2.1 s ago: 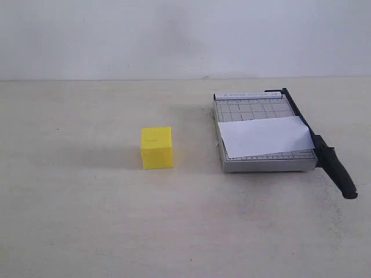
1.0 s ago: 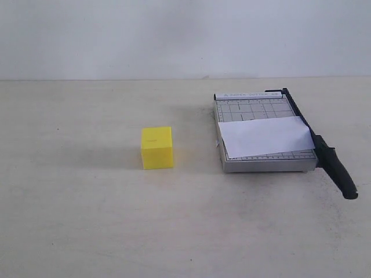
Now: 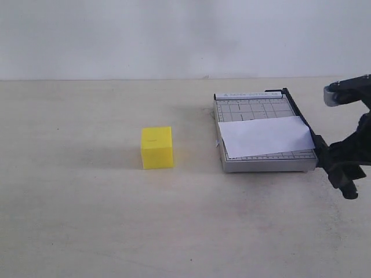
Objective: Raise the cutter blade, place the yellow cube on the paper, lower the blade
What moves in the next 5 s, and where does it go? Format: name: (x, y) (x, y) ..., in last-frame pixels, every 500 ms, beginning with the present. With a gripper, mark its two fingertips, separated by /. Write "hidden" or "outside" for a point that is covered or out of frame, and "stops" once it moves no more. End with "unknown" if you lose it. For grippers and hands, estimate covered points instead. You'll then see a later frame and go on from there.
black cutter blade arm: (323, 149) (323, 149) (323, 149) (326, 133) (328, 115) stops
robot's right gripper: (353, 162)/outside (338, 173)/outside (346, 168)/(361, 165) (356, 139)/outside (366, 102)/outside (355, 89)/outside outside outside outside outside outside

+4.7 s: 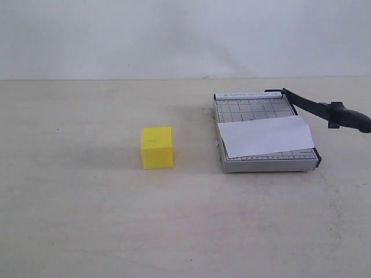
robot's left gripper: outside outside outside outside outside outside (86, 81)/(88, 82) (195, 111)/(197, 113) (255, 112)/(257, 113) (264, 120)/(266, 121) (277, 131)/(279, 133)

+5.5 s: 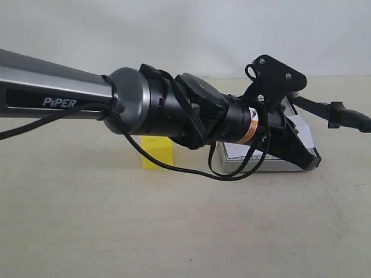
white paper sheet: (266, 137) (266, 137) hidden hidden hidden (266, 137) (266, 137) (266, 137) (270, 136) (282, 135) (289, 137)
robot's left gripper: (293, 133)/(295, 135) (319, 128)/(321, 130) (318, 112)/(321, 113) (333, 140)/(335, 142) (338, 112)/(341, 115) (291, 90)/(293, 92) (272, 122)/(274, 124) (259, 126)/(261, 127) (259, 132)/(261, 133) (275, 134)/(276, 136) (282, 135)/(283, 137)

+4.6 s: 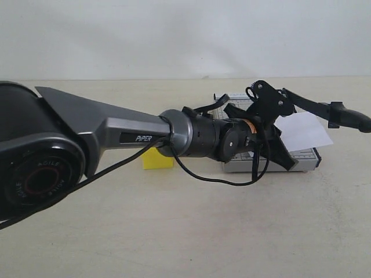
white paper sheet: (285, 135) (290, 137) (293, 140) stops
robot's left gripper: (277, 135)/(279, 136) (283, 135)/(285, 136) (280, 115)/(301, 132) (258, 112)/(276, 127) (173, 109)/(197, 118) (112, 93)/(161, 99) (121, 119)/(168, 122) (133, 117)/(179, 117) (131, 133)/(179, 135) (134, 140)/(181, 142) (137, 145)/(180, 148)

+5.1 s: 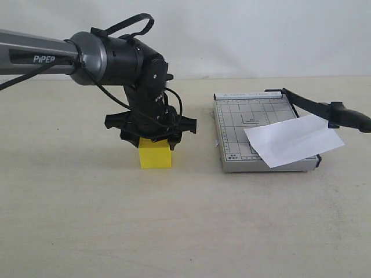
yellow cube: (155, 147) (217, 119) (242, 119) (266, 120) (268, 130) (270, 117) (268, 127) stops
robot's left gripper: (142, 145)/(174, 147) (203, 103)/(230, 120) (258, 95)/(287, 116) (266, 97)/(294, 116) (259, 116)/(285, 135) (262, 104)/(288, 123) (260, 115)/(285, 134) (261, 112)/(287, 132) (260, 109)/(287, 130) (267, 63)/(269, 64) outside

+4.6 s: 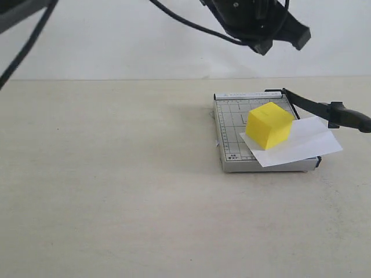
robot's left gripper: (263, 52)/(265, 53) outside outside outside outside outside outside stops

